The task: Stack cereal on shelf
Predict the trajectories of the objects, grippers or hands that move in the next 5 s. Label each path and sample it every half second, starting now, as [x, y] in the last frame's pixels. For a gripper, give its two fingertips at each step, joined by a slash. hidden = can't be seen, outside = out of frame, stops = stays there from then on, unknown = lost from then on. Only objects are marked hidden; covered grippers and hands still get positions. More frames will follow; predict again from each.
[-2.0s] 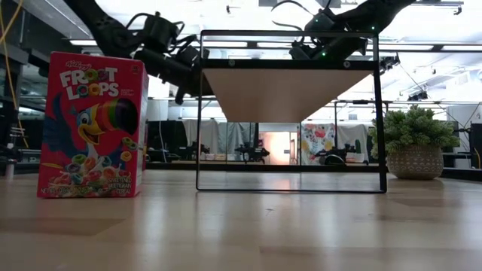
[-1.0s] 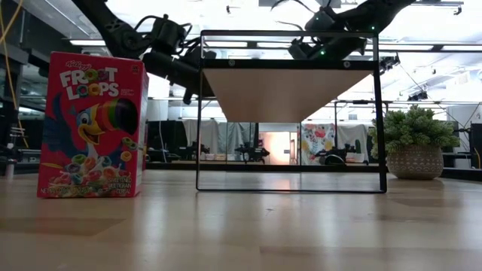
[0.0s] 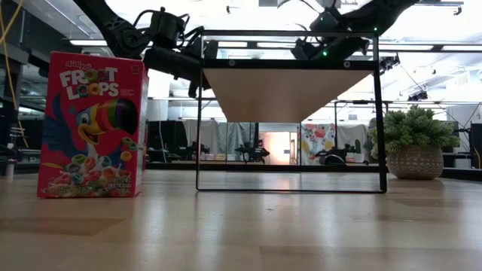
robot's left gripper: [235, 81]/[235, 81] [234, 83]/[234, 83] [234, 84]/[234, 84] [232, 87]/[232, 87] [235, 88]/[235, 88] [235, 89]/[235, 89] [233, 86]/[233, 86] [232, 87]/[232, 87] [236, 85]/[236, 85] [235, 87]/[235, 87] [222, 85]/[222, 85]
robot's right gripper: [282, 89]/[282, 89] [276, 90]/[276, 90] [273, 89]/[273, 89] [278, 96]/[278, 96] [277, 93]/[277, 93] [276, 93]/[276, 93] [273, 89]/[273, 89] [269, 86]/[269, 86] [271, 88]/[271, 88] [271, 88]/[271, 88] [285, 82]/[285, 82]

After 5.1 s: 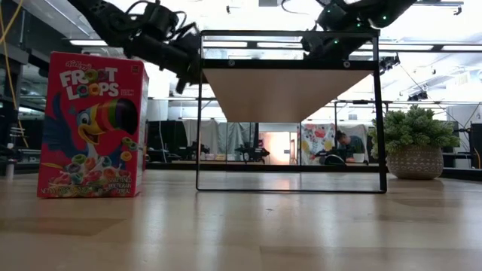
robot's left gripper: [223, 80]/[223, 80] [242, 79]/[242, 79] [246, 90]/[246, 90] [241, 62]/[241, 62] [230, 16]/[230, 16] [227, 21]/[228, 10] [175, 53]/[184, 45] [131, 115]/[147, 113] [126, 131]/[138, 131] [122, 142]/[133, 143] [124, 142]/[133, 143]
robot's right gripper: [290, 82]/[290, 82] [296, 81]/[296, 81] [296, 81]/[296, 81] [301, 77]/[301, 77] [313, 67]/[313, 67] [314, 68]/[314, 68] [317, 72]/[317, 72] stops

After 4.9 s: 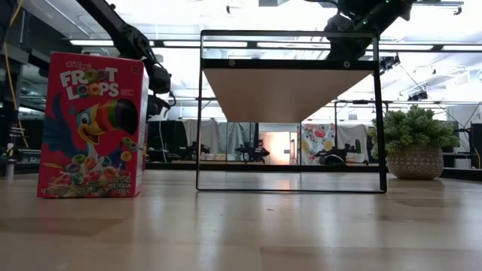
purple Raisin Bran cereal box: hidden hidden [209, 14] [233, 30] [245, 58] [245, 65] stops
robot's left gripper: [123, 142]/[133, 143] [133, 128]/[138, 128] [164, 45]/[164, 40] [237, 38]/[237, 34] [244, 63]/[244, 61] [247, 64]/[246, 61] [253, 37]/[254, 28] [246, 22]/[250, 11] outside [214, 3]/[214, 3] [207, 12]/[207, 12]
robot's right gripper: [319, 73]/[319, 73] [319, 73]/[319, 73] [318, 73]/[318, 73] [318, 73]/[318, 73] [318, 73]/[318, 73] [318, 73]/[318, 73] [318, 72]/[318, 72] [318, 72]/[318, 72] [315, 64]/[315, 64] [303, 34]/[303, 34] [299, 32]/[299, 32]

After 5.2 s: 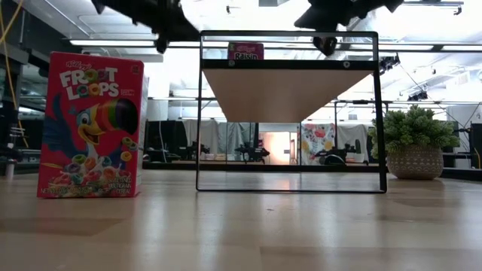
robot's left gripper: [204, 37]/[204, 37] [227, 80]/[227, 80] [231, 80]/[231, 80] [234, 77]/[234, 77] [232, 59]/[232, 59] [236, 52]/[236, 52] [208, 56]/[208, 56] [212, 94]/[212, 94] [220, 97]/[220, 97] [220, 93]/[220, 93] [207, 72]/[207, 72]
robot's right gripper: [295, 23]/[295, 23] [266, 57]/[266, 57] [264, 63]/[264, 63] [259, 72]/[259, 72] [260, 73]/[260, 73] [258, 68]/[258, 68] [268, 79]/[268, 79] [259, 94]/[259, 94] [257, 92]/[257, 92] [265, 101]/[265, 101] [303, 83]/[303, 83]

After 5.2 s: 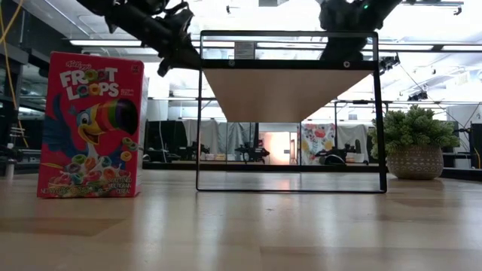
small maroon and white cereal box: hidden hidden hidden hidden hidden hidden hidden hidden hidden [297, 5] [302, 38]
robot's left gripper: [206, 69]/[207, 67] [204, 71]/[212, 59] [208, 50]/[216, 32] [188, 24]/[191, 4] [182, 19]/outside stops
robot's right gripper: [315, 72]/[315, 72] [337, 79]/[337, 79] [326, 49]/[326, 53] outside outside outside outside outside outside outside [298, 40]/[307, 44]

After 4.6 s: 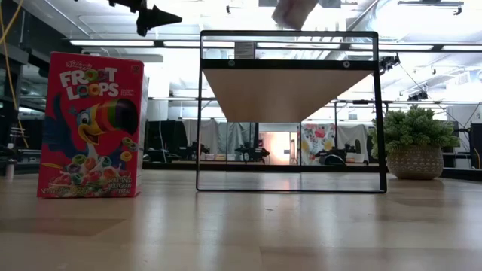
small maroon and white cereal box: [297, 5] [303, 47] [290, 59] [282, 62] [272, 66] stops
robot's left gripper: [182, 19]/outside [183, 19]/outside [183, 19]/outside [183, 19]/outside [183, 19]/outside [183, 19]/outside [183, 19]/outside [182, 20]/outside [182, 20]/outside [175, 28]/[174, 3] outside
robot's right gripper: outside [297, 48]/[306, 51] [283, 62]/[292, 66] [281, 62]/[290, 66] [268, 56]/[289, 67] [265, 39]/[286, 53] [293, 36]/[307, 42] [288, 71]/[289, 71] [285, 68]/[285, 68] [306, 61]/[306, 61] [352, 31]/[352, 31]

